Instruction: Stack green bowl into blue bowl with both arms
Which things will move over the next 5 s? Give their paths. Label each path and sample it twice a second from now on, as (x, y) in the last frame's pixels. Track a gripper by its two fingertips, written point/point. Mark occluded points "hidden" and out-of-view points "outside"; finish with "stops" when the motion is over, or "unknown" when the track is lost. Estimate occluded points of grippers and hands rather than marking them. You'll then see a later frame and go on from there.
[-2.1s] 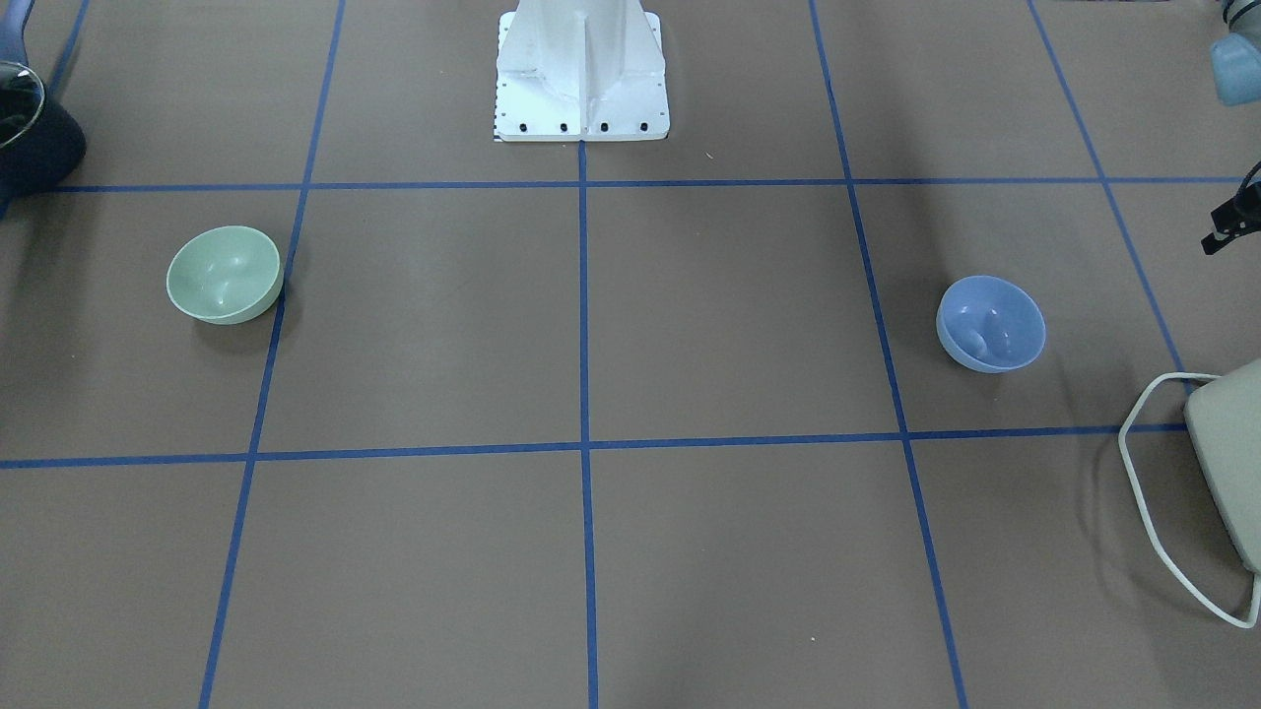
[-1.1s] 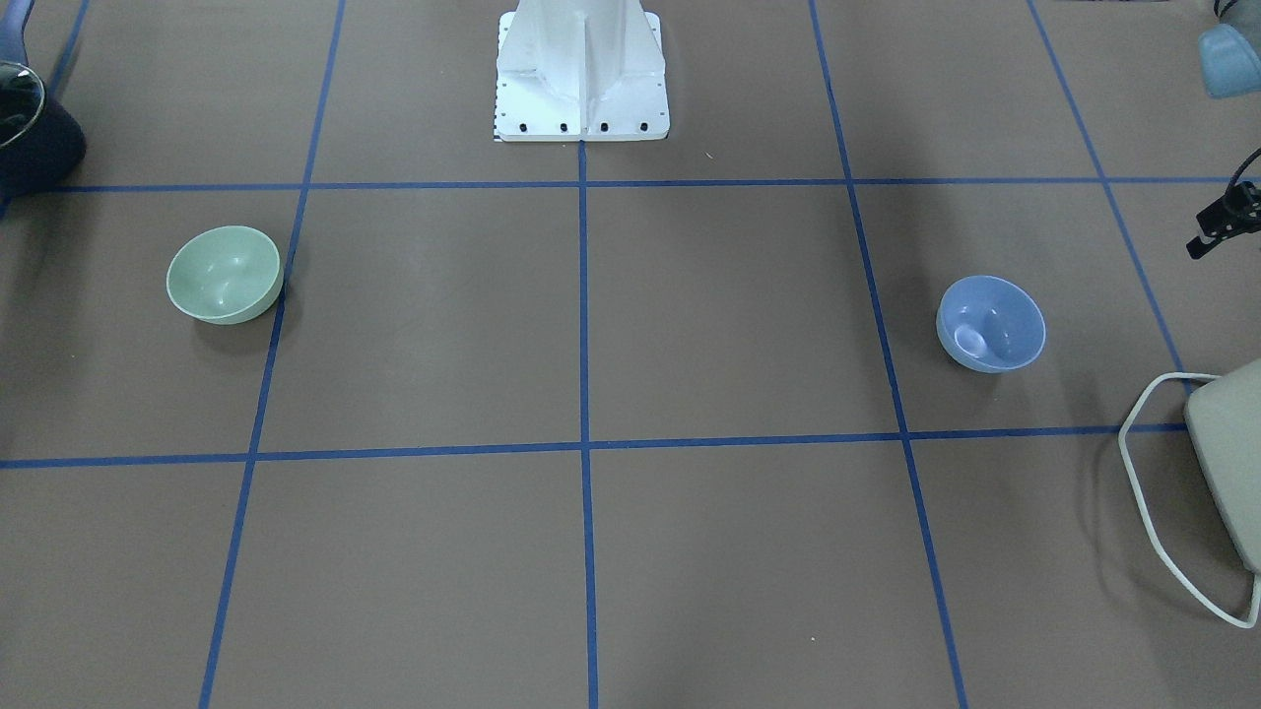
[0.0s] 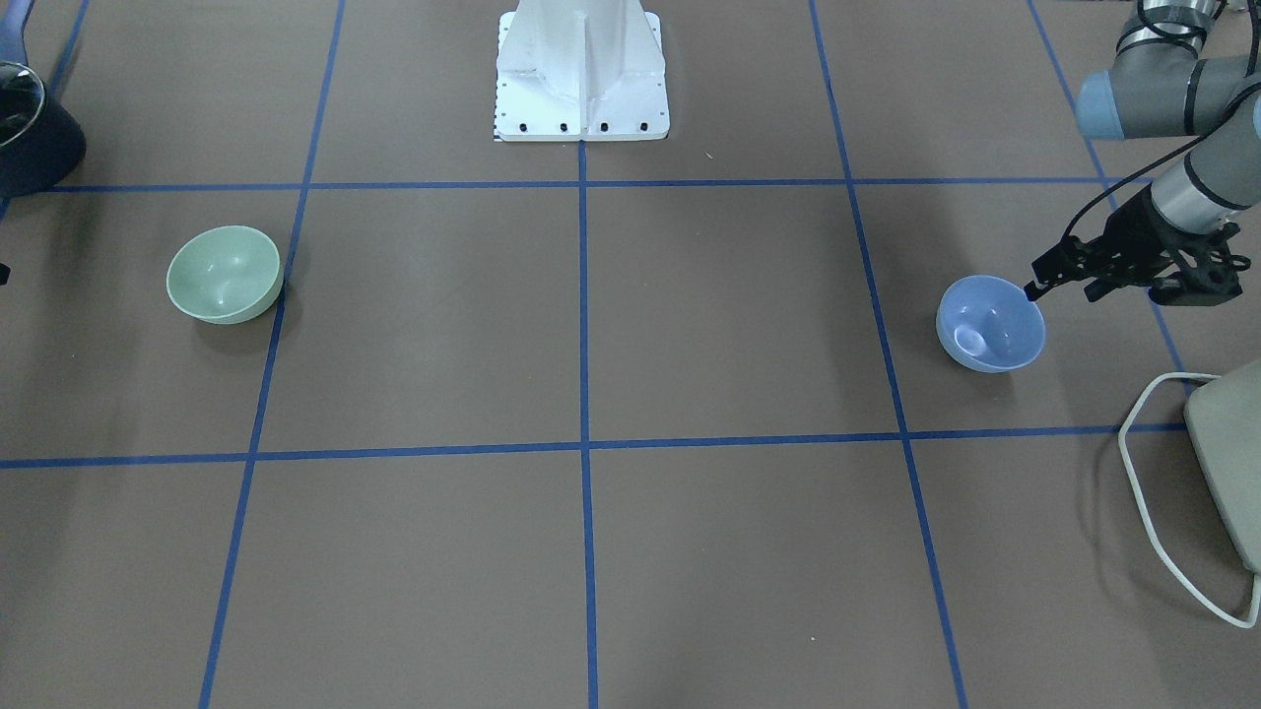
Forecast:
blue bowl: (991, 325) (991, 325) (991, 325) (991, 325) (991, 325) (983, 325) (976, 325) (974, 325) (971, 325) stops
robot's left gripper: (1082, 302)/(1026, 300) (1069, 311)/(1020, 309) (1060, 318)/(1016, 316) (1049, 323)/(1008, 321) (1041, 330)/(1002, 328) (1033, 336)/(1002, 335) (1013, 338)/(1010, 338) (1014, 337)/(1011, 337) (1006, 329)/(1003, 329) stops
robot's right gripper: (23, 274)/outside (79, 252)/(15, 279) (133, 255)/(77, 279) (172, 259)/(119, 280) (195, 264)/(140, 286) (204, 265)/(149, 287) (208, 266)/(153, 288) (213, 268)/(158, 290) (219, 272)/(165, 295) (216, 276)/(174, 294) (209, 275)/(189, 285)

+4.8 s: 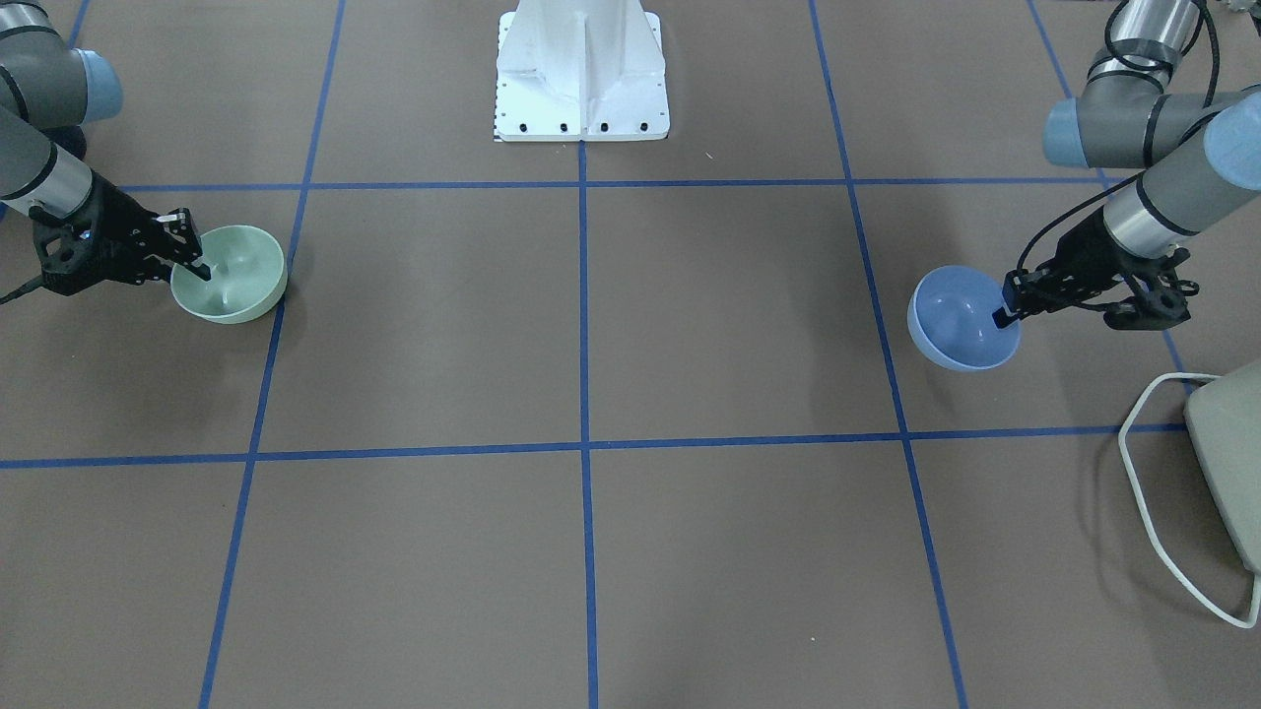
green bowl: (228, 274) (232, 270) (234, 269) (233, 271) (233, 273) (263, 286) (298, 299) (378, 301) (432, 296) (465, 287) (492, 278)
blue bowl: (965, 319) (964, 319) (962, 318) (959, 317) (956, 315) (882, 315) (799, 315) (693, 304) (629, 309) (602, 322) (597, 327)
robot's left gripper: (999, 323)/(997, 323) (998, 323)/(995, 323) (997, 323)/(995, 323) (998, 323)/(996, 323) (993, 319)/(990, 319) (948, 306)/(945, 307) (819, 306)/(816, 307) (716, 287)/(713, 288) (671, 296)/(668, 297) (646, 312)/(643, 312) (640, 324)/(637, 325)
robot's right gripper: (211, 279)/(189, 289) (202, 277)/(191, 283) (197, 284)/(191, 287) (194, 283)/(191, 285) (192, 294)/(189, 296) (211, 310)/(207, 311) (261, 322)/(258, 323) (340, 320)/(337, 321) (388, 310)/(384, 311) (415, 301)/(411, 302) (456, 288)/(452, 289)

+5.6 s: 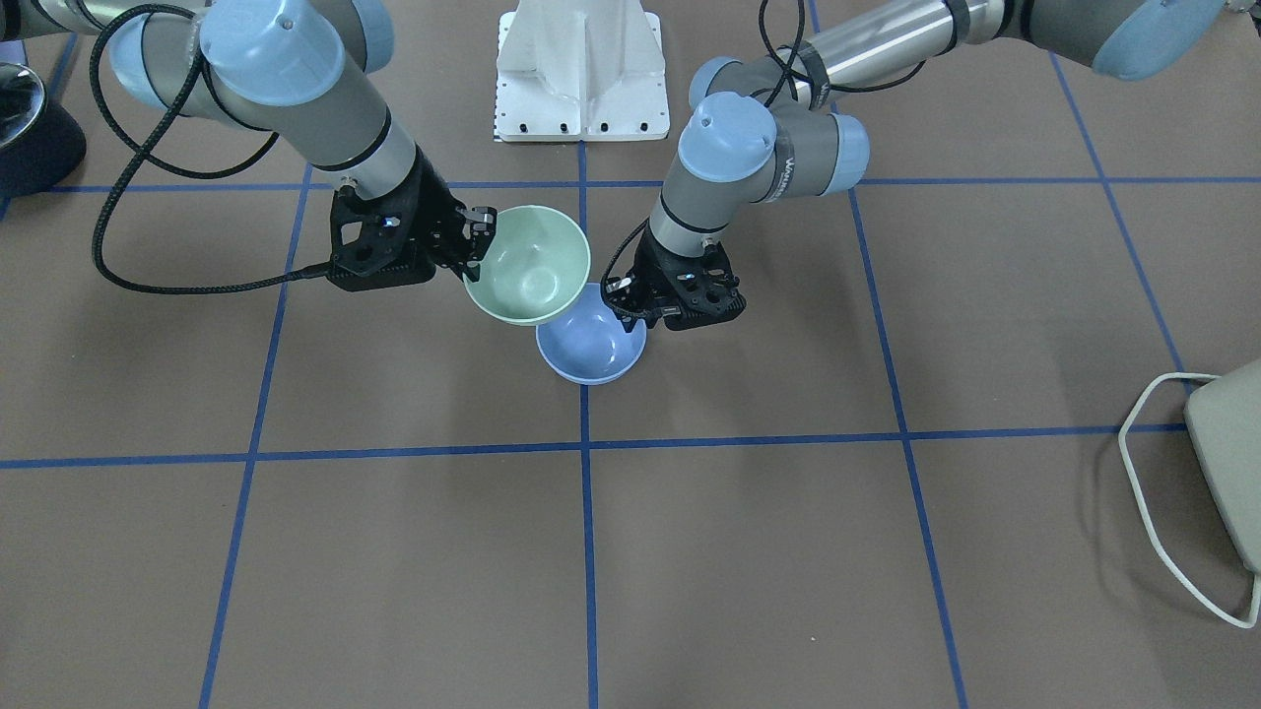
green bowl: (526, 266) (545, 275) (563, 285) (579, 292) (584, 295) (587, 299) (587, 303) (589, 321) stops
robot's left gripper: (642, 324)/(630, 327) (669, 319)/(624, 325) (712, 325)/(666, 329) (746, 322)/(700, 326) (752, 322)/(706, 326) (754, 322)/(708, 326) (758, 323)/(711, 327) (759, 323)/(711, 327) (759, 323)/(711, 327) (766, 318)/(718, 321) (851, 307)/(802, 306)
robot's right gripper: (476, 280)/(472, 280) (479, 283)/(475, 284) (494, 293)/(490, 294) (532, 310)/(528, 310) (537, 313)/(533, 313) (538, 313)/(534, 314) (538, 317)/(533, 318) (541, 318)/(532, 319) (556, 316)/(509, 325) (514, 323)/(438, 337) (401, 338)/(319, 348)

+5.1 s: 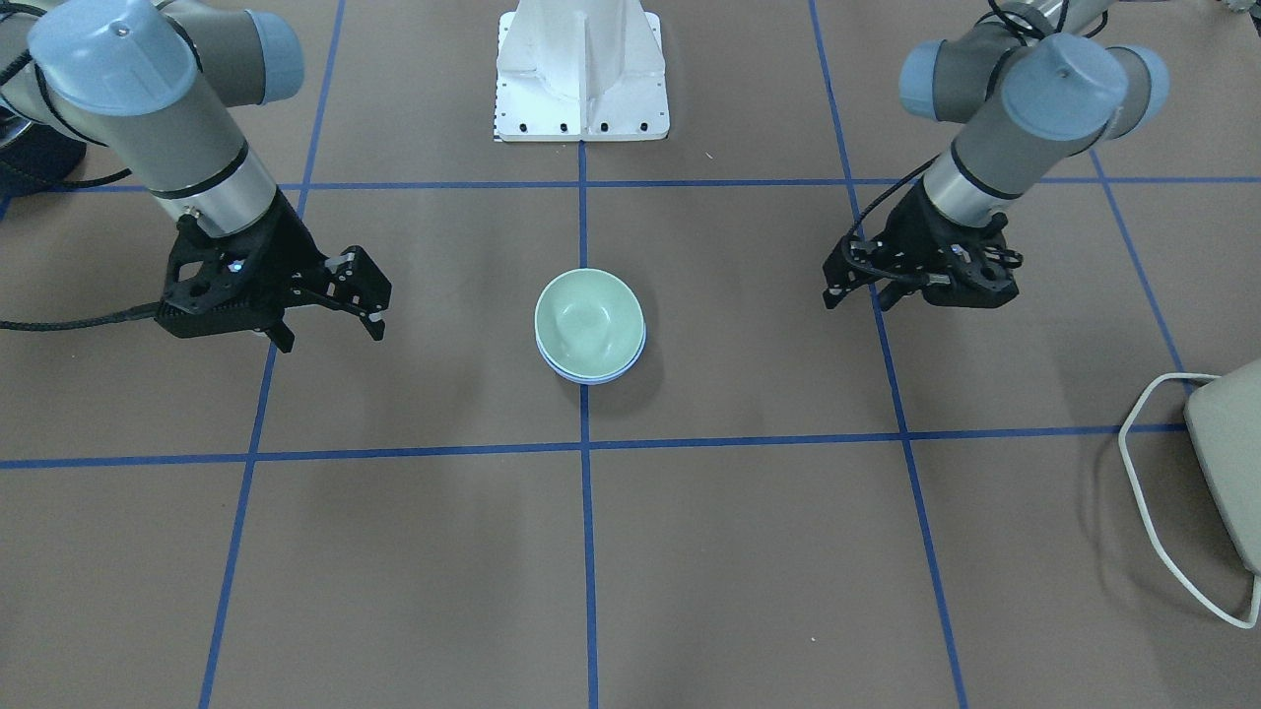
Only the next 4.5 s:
robot's left gripper: (873, 306)/(824, 303) (1025, 298)/(970, 289) (1121, 272)/(1063, 260) (1178, 254)/(1113, 244) (1204, 249)/(1141, 243) (1215, 232)/(1158, 227) (1253, 230)/(1191, 231) outside stops
robot's right gripper: (383, 339)/(299, 349) (245, 326)/(158, 335) (113, 288)/(27, 288) outside outside outside outside stops

